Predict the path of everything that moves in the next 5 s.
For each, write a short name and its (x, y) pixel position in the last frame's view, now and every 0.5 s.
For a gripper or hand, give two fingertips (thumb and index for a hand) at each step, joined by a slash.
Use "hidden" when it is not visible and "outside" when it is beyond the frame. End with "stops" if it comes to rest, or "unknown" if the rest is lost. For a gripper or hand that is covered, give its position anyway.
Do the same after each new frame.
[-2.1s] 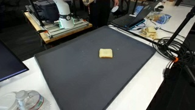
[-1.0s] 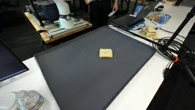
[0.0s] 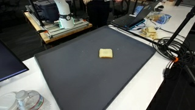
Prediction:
white plastic scraper: (109, 0) (108, 0) (105, 0) (103, 0) (103, 0) (104, 1) (104, 2) (106, 5) (110, 14) (113, 25) (116, 34)
human hand: (115, 0)/(116, 2) (113, 0)/(115, 2) (111, 1)/(112, 3) (110, 5)/(110, 8) (113, 11)/(113, 13) (115, 8)/(116, 10) (113, 5)/(114, 8) (111, 4)/(111, 6) outside (108, 2)/(110, 4) outside
gripper: outside outside outside (98, 1)/(98, 1) (98, 1)/(99, 1) (99, 0)/outside (99, 3)/(99, 3) (100, 4)/(100, 4) (105, 14)/(105, 14) (109, 25)/(109, 25) (111, 33)/(112, 33)

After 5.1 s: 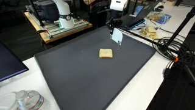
white plastic scraper: (116, 36) (117, 36) (117, 37) (117, 37) (118, 38) (120, 39) (121, 41) (120, 45) (121, 47) (123, 48) (119, 43)
gripper: (111, 34)/(112, 34) (112, 34)/(112, 34) (112, 34)/(112, 34) (111, 35)/(112, 35) (113, 34)/(114, 34) (116, 35)/(116, 35) (116, 39)/(116, 39) (115, 42)/(115, 43) (116, 44)/(116, 45) (118, 46)/(118, 46) (114, 42)/(114, 42)

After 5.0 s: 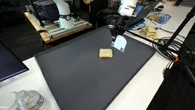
white plastic scraper: (119, 43) (116, 40) (112, 42) (109, 45) (107, 47) (105, 47) (105, 45) (105, 42) (105, 40) (105, 39) (107, 36)
gripper: (114, 42)/(114, 42) (110, 38)/(110, 38) (105, 42)/(105, 41) (102, 44)/(102, 44) (102, 45)/(102, 45) (98, 49)/(99, 48) (98, 49)/(98, 49) (100, 45)/(100, 44) (102, 40)/(102, 40) (100, 41)/(100, 40) (102, 37)/(103, 37)

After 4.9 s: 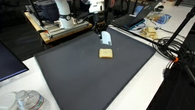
white plastic scraper: (106, 38) (110, 31) (107, 32) (105, 41) (105, 48) (103, 51) (103, 53) stops
gripper: (101, 39)/(102, 39) (105, 31)/(105, 30) (101, 31)/(102, 30) (99, 39)/(100, 39) (100, 45)/(100, 45) (98, 48)/(98, 48) (98, 50)/(98, 50) (98, 50)/(98, 50) stops

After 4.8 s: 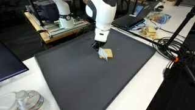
small triangular piece of bread: (101, 57) (101, 57) (100, 58) (100, 58) (100, 58) (100, 58) (100, 59) (99, 59) (99, 60) stops
gripper: (97, 51)/(97, 51) (97, 51)/(97, 51) (97, 52)/(97, 51) (97, 51)/(98, 51) (98, 51)/(98, 51) (98, 51)/(98, 51) (98, 52)/(99, 52) (98, 53)/(98, 53) (98, 53)/(98, 53) (96, 52)/(97, 52) (99, 48)/(99, 48)

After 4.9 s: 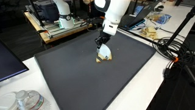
white plastic scraper: (104, 52) (108, 49) (107, 47) (105, 46) (102, 46) (100, 47) (97, 52) (101, 54) (105, 51) (108, 48) (110, 45)
gripper: (98, 49)/(99, 49) (102, 47)/(102, 47) (102, 46)/(102, 46) (100, 45)/(100, 45) (98, 46)/(99, 45) (96, 46)/(96, 46) (96, 51)/(96, 50) (97, 53)/(97, 53) (100, 50)/(101, 50) (102, 47)/(102, 47) (105, 44)/(105, 44)

